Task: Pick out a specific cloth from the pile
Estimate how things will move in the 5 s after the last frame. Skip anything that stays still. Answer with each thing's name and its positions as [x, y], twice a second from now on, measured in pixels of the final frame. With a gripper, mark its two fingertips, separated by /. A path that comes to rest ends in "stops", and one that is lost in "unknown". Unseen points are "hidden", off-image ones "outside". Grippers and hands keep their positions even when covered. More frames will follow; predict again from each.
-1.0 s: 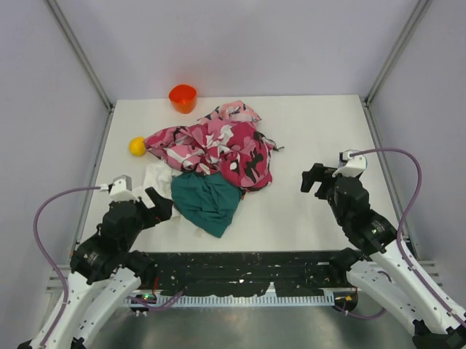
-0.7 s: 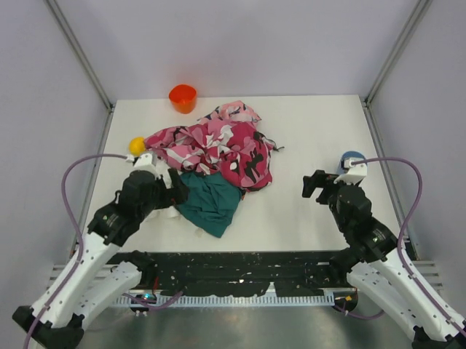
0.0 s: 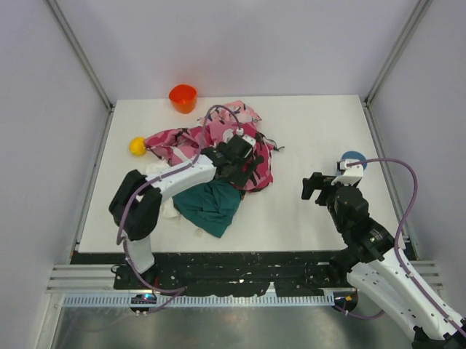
pink camouflage cloth: [216, 151] [217, 152] [221, 154] [218, 152] [204, 138] [194, 145] [189, 145] [186, 145] [183, 144] [171, 140] [178, 115]
teal cloth: [208, 203] [213, 207] [217, 213] [207, 206] [187, 182] [183, 189] [184, 193] [186, 193] [188, 197] [193, 186] [145, 176]
orange and black camouflage cloth: hidden hidden hidden hidden [232, 173] [228, 172] [228, 172] [230, 171] [232, 165] [234, 151] [210, 146]
light pink patterned cloth: [232, 118] [230, 120] [231, 122] [232, 122] [237, 121] [230, 120] [228, 119] [228, 119] [228, 119] [229, 120] [209, 150]
white cloth: [160, 189] [153, 195] [155, 201] [161, 202] [155, 207] [153, 210] [153, 211] [154, 211] [153, 210] [155, 210] [157, 211]
yellow lemon: [138, 146] [138, 146] [138, 146] [138, 146] hidden hidden [136, 138] [136, 138] [136, 138] [135, 136] [126, 131]
left gripper: [260, 161]/[250, 158] [263, 174]/[255, 170] [261, 178]/[254, 174] [235, 163]/[230, 160] [173, 131]/[169, 128] [156, 157]/[154, 152] [192, 162]/[182, 157] [237, 187]/[226, 181] [238, 187]/[232, 183] [229, 159]/[225, 155] [178, 128]/[174, 126]
right gripper: [304, 198]/[318, 204] [305, 199]/[319, 204] [306, 200]/[320, 206] [305, 200]/[320, 206] [304, 199]/[318, 204] [296, 200]/[310, 204] [295, 200]/[309, 204] [295, 200]/[309, 204] [295, 201]/[309, 204] [296, 201]/[310, 204] [285, 197]/[300, 199]

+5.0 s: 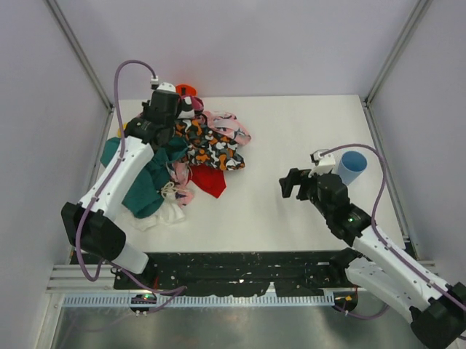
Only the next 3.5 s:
red cloth: [207, 178] [205, 179] [205, 179] [213, 187] [244, 145] [296, 116] [308, 119] [317, 130]
pink camouflage cloth: [178, 113] [180, 115] [181, 116] [183, 129] [157, 141] [162, 142] stops
teal cloth: [143, 175] [149, 182] [149, 182] [149, 191] [150, 199] [149, 203] [149, 202] [148, 199]
orange and black camouflage cloth: [208, 145] [205, 145] [207, 145] [218, 157] [243, 172] [243, 167] [237, 167] [237, 167]
light pink patterned cloth: [208, 151] [208, 151] [208, 152] [213, 177] [213, 193] stops
white cloth: [157, 211] [158, 212] [158, 212] [153, 227] [154, 237] stops
left gripper: [175, 127]/[171, 124] [173, 129]/[169, 127] [173, 129]/[169, 127] [177, 140]/[173, 138] [197, 166]/[187, 162] [201, 165]/[187, 160] [166, 163]/[151, 170] [160, 173]/[145, 180]
right gripper: [284, 197]/[299, 199] [222, 198]/[237, 196] [204, 189]/[212, 190] [225, 186]/[228, 189] [257, 107]/[260, 112] [305, 75]/[306, 81] [320, 95]/[325, 102] [332, 126]/[346, 135]

